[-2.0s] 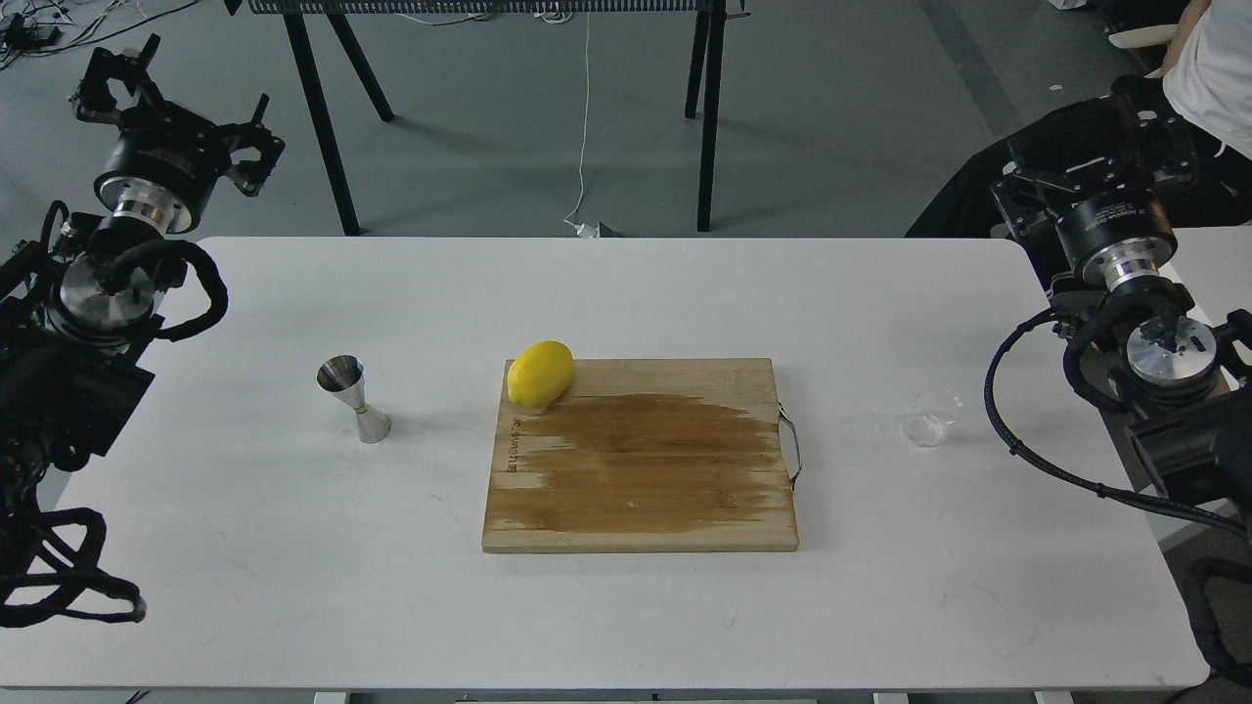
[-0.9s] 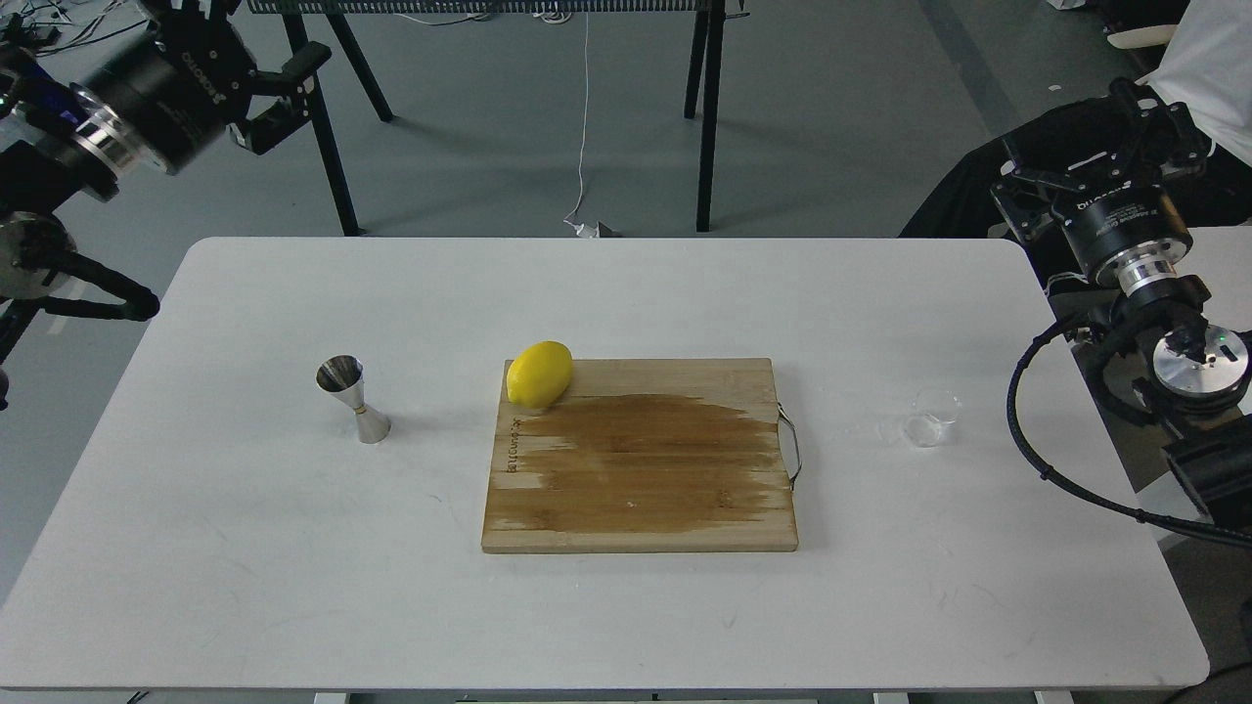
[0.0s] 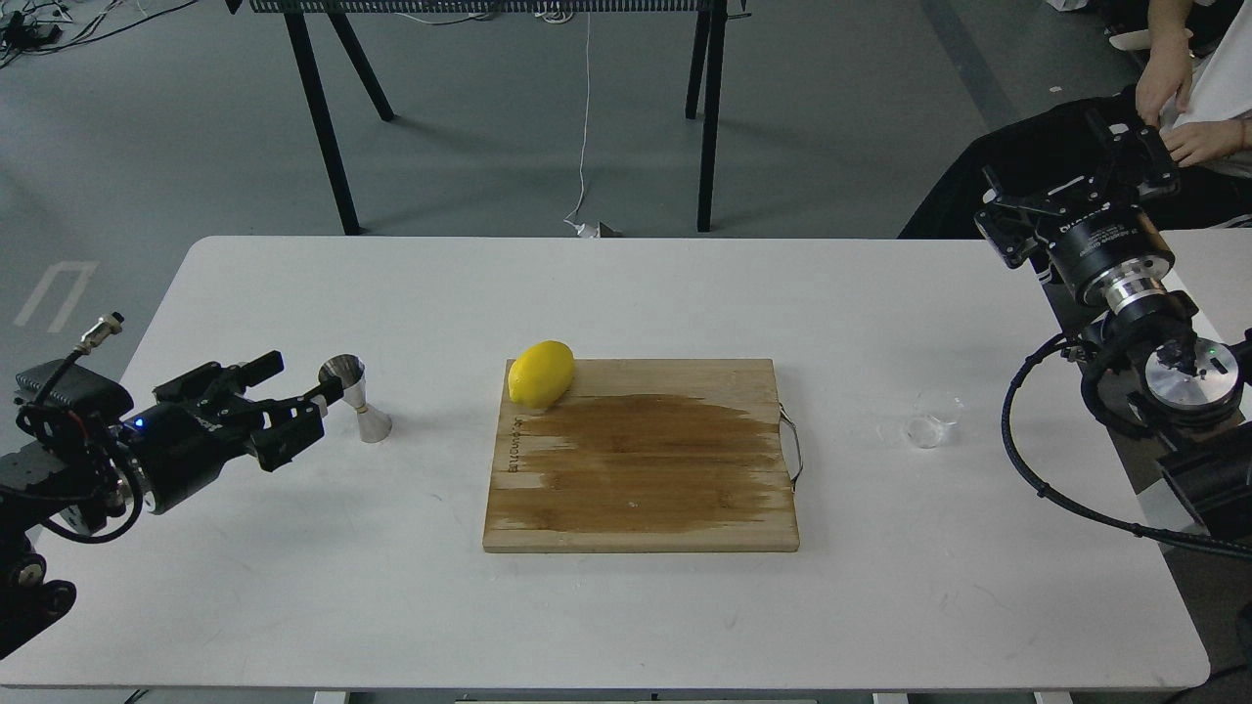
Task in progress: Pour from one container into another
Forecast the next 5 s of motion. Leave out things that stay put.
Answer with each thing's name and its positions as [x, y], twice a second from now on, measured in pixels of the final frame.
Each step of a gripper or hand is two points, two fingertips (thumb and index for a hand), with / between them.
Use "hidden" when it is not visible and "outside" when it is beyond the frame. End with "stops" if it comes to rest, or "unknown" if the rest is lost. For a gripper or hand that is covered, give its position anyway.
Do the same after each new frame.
steel jigger: [354, 399] [354, 399] [354, 399] [352, 390] [381, 288] [559, 339] [660, 392] [669, 400] [665, 410] stops
human hand on the left: [1182, 106]/[1154, 123] [1152, 117]/[1128, 132] [1142, 128]/[1118, 151] [1142, 134]/[1119, 163] [1142, 135]/[1117, 163] [1136, 135]/[1113, 157] stops
human hand on the right: [1166, 131]/[1158, 151] [1137, 127]/[1129, 144] [1129, 127]/[1122, 147] stops
robot's left gripper: [342, 369]/[287, 346] [353, 452]/[297, 429] [381, 415]/[338, 399] [368, 397]/[362, 395] [386, 301]/[381, 299] [593, 332]/[590, 329] [677, 405]/[671, 399] [688, 415]/[674, 401] [689, 418]/[666, 394] [684, 435]/[648, 398] [615, 454]/[576, 411]
robot's right gripper: [1090, 116]/[994, 166] [1091, 123]/[996, 172] [1099, 127]/[1004, 176] [1113, 131]/[1017, 179] [1114, 129]/[1018, 178] [1157, 149]/[1058, 196] [1160, 155]/[1060, 201] [1156, 160]/[1057, 205] [1154, 166]/[1056, 211] [1155, 166]/[1057, 211] [1167, 172]/[1067, 215]

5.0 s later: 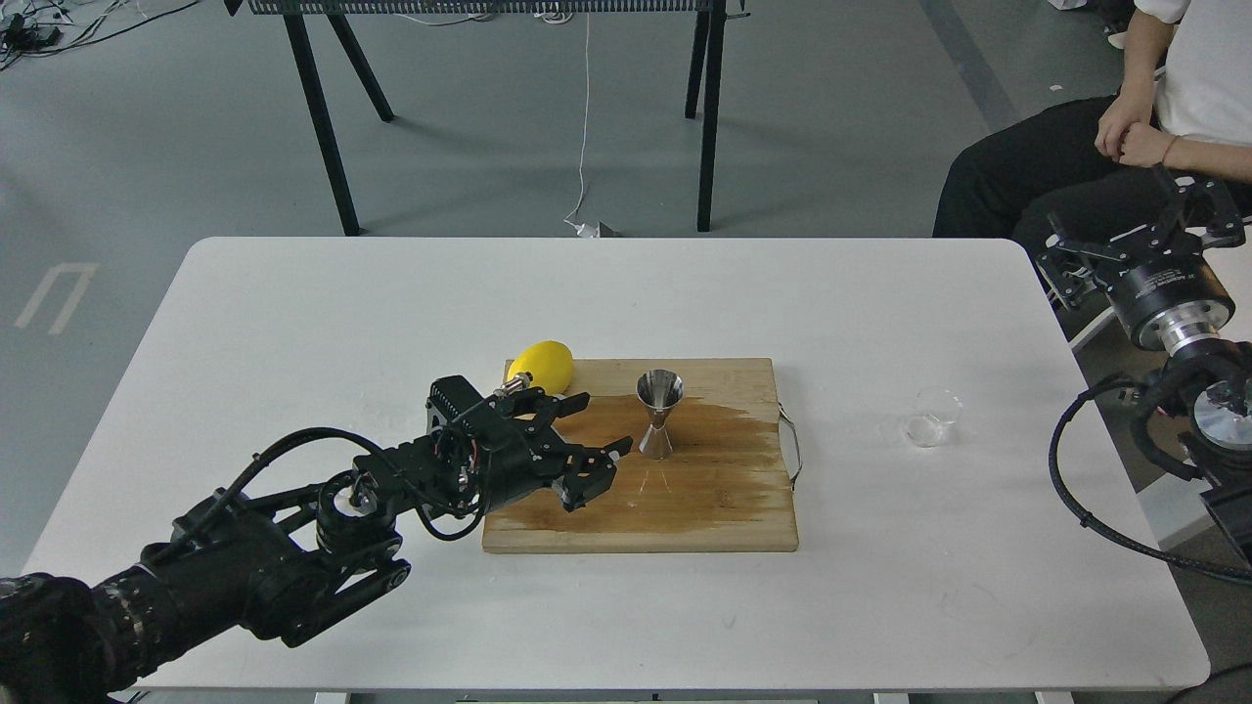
small clear glass cup: [931, 418] [931, 418] [931, 418] [931, 418] [931, 418] [931, 418] [929, 416] [922, 408] [856, 353] [753, 296] [703, 293]
robot's left gripper: [624, 450]/[585, 408] [536, 372]/[492, 348] [336, 81]/[365, 151] [221, 78]/[294, 150] [188, 15]/[276, 91] outside/[270, 76] outside/[268, 71] outside/[265, 68] outside/[242, 56] outside/[241, 57] outside/[224, 54]
robot's right gripper: [1160, 171]/[1061, 215] [1236, 164]/[1127, 201] [1227, 218]/[1114, 241] [1091, 324]/[1001, 335] [987, 400]/[912, 419] [974, 405]/[902, 418] [940, 407]/[883, 416] [924, 394]/[901, 398] [859, 339]/[838, 346] [752, 262]/[732, 276] [642, 282]/[624, 301]

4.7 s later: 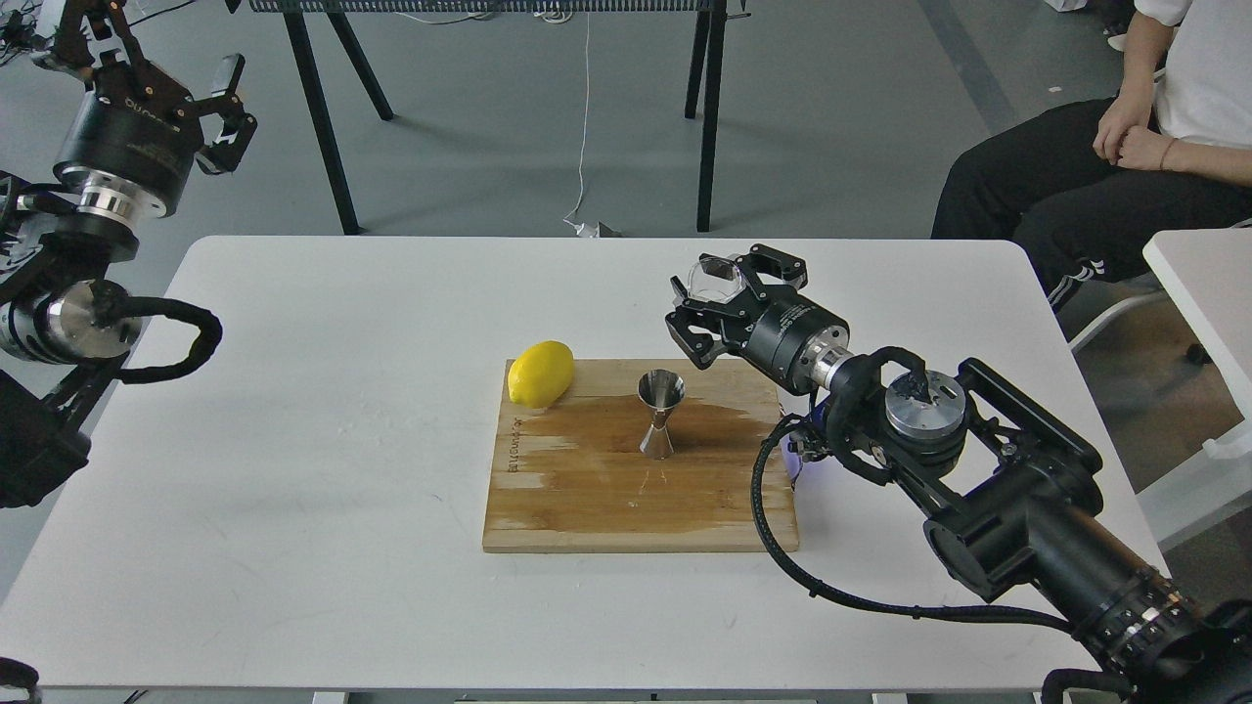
small clear glass cup: [712, 286] [696, 299] [681, 311] [671, 322] [657, 335] [660, 330] [664, 323] [659, 322] [680, 306] [765, 304] [901, 332]
robot's left gripper: outside/[230, 54] outside/[225, 53] outside/[225, 54] outside/[223, 52] outside/[223, 52] outside/[224, 53] outside/[224, 53] outside/[225, 55] outside/[224, 54] outside/[222, 47] outside/[262, 56]
robot's right gripper: [699, 261]/[679, 276] [644, 284]/[628, 306] [662, 285]/[651, 308] [651, 289]/[648, 313] [633, 304]/[637, 325] [633, 306]/[639, 325] [633, 300]/[642, 318] [623, 308]/[636, 322] [624, 302]/[637, 315] [742, 248]/[738, 274] [915, 300]/[892, 317]

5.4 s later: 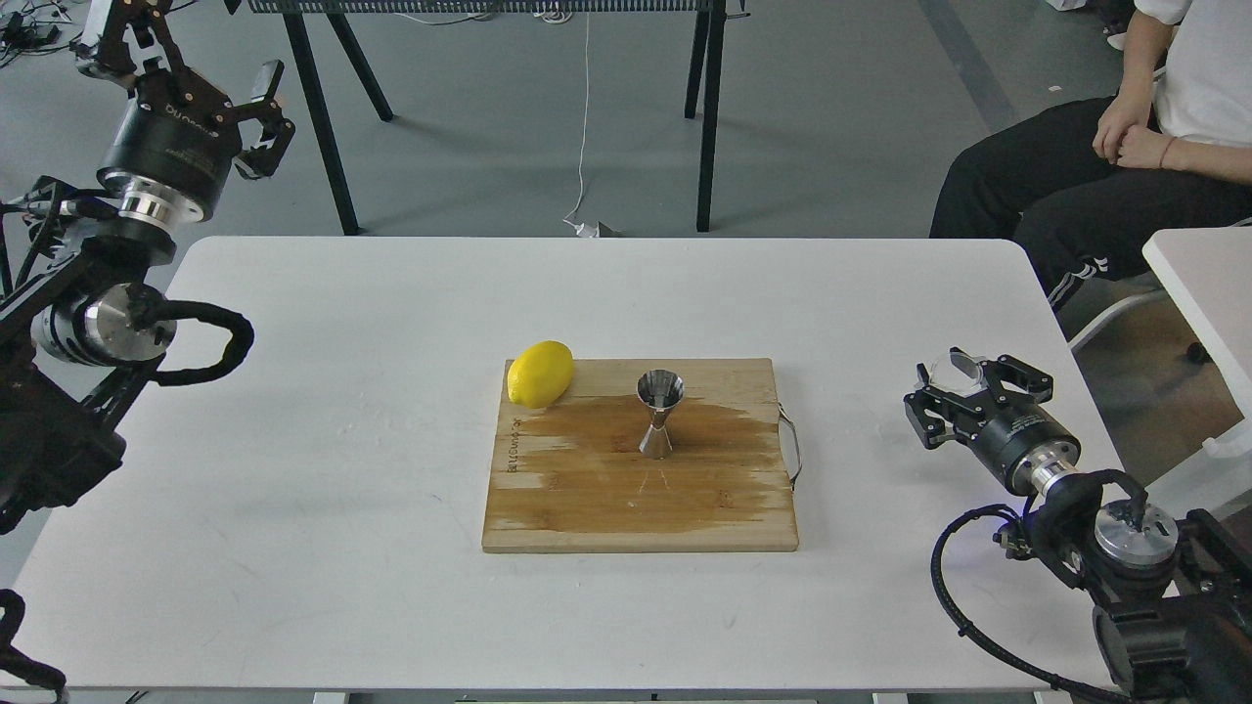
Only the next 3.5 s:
small clear glass cup: [949, 381] [957, 383] [944, 410] [937, 419] [937, 425] stops
robot's left gripper: outside/[271, 60] outside/[274, 61] outside/[275, 49] outside/[276, 51] outside/[276, 51] outside/[273, 40] outside/[278, 54] [227, 28]/[317, 99]
robot's right gripper: [947, 349]/[921, 360] [964, 356]/[934, 364] [952, 385]/[924, 392] [945, 395]/[915, 403] [954, 402]/[907, 414] [972, 375]/[901, 397] [1025, 208]/[940, 237] [1049, 91]/[953, 124]

